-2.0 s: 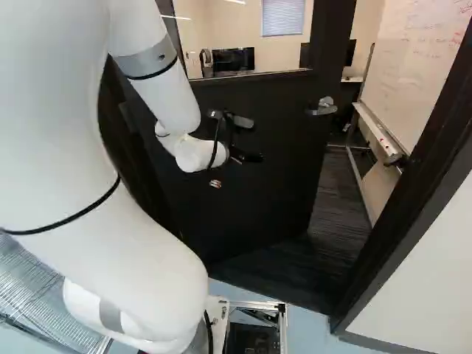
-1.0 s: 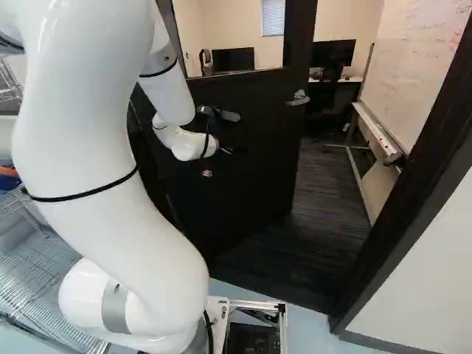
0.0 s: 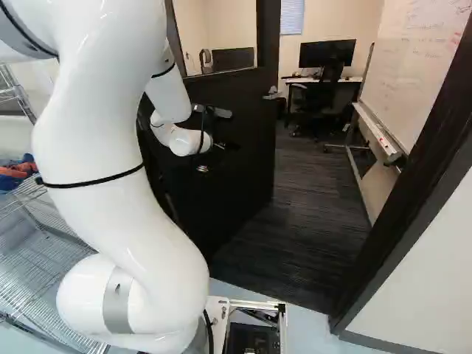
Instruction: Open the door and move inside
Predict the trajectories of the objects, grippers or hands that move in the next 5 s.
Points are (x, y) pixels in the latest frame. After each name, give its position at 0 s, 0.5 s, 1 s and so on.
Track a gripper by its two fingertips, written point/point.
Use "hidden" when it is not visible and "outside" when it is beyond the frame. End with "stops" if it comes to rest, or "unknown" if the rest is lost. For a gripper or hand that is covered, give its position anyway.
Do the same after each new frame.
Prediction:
dark door with window: (213, 114) (209, 113) (202, 112) (194, 110) (186, 109) (180, 109) stops
black robot gripper: (237, 144)/(240, 148) (233, 141)/(236, 145) (228, 138)/(231, 142) (223, 136)/(226, 140) (219, 134)/(222, 138) (217, 133)/(220, 137) (219, 133)/(222, 136) (226, 132)/(229, 136) (236, 132)/(239, 136) (245, 133)/(248, 137) (253, 135)/(256, 139)

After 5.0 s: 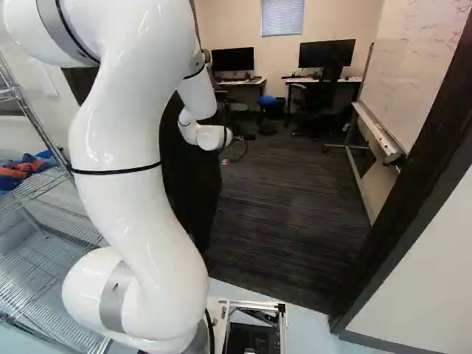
dark door with window: (179, 108) (179, 108) (179, 108) (179, 108) (179, 108) (179, 108) (179, 108) (179, 108) (179, 108) (179, 108) (156, 114)
black robot gripper: (253, 135)/(256, 139) (259, 138)/(262, 141) (264, 140)/(267, 144) (265, 141)/(268, 145) (263, 143)/(265, 148) (255, 148)/(258, 153) (246, 157)/(249, 162) (238, 164)/(243, 170) (236, 167)/(240, 174) stops

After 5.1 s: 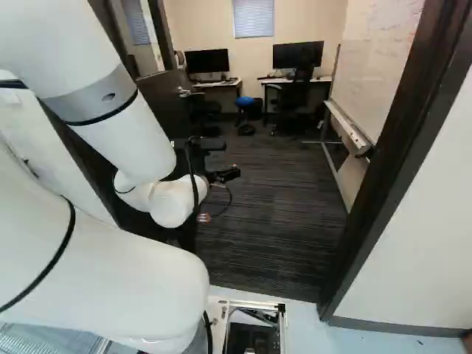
dark door with window: (151, 115) (124, 124) (96, 133) (84, 138) (72, 145) (61, 155) (53, 166) (47, 176) (45, 188) (45, 202) (40, 219)

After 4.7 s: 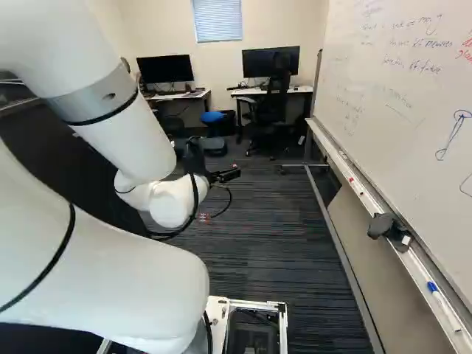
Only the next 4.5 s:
dark door with window: (44, 208) (37, 226) (29, 245) (22, 267) (16, 299) hidden hidden hidden hidden hidden

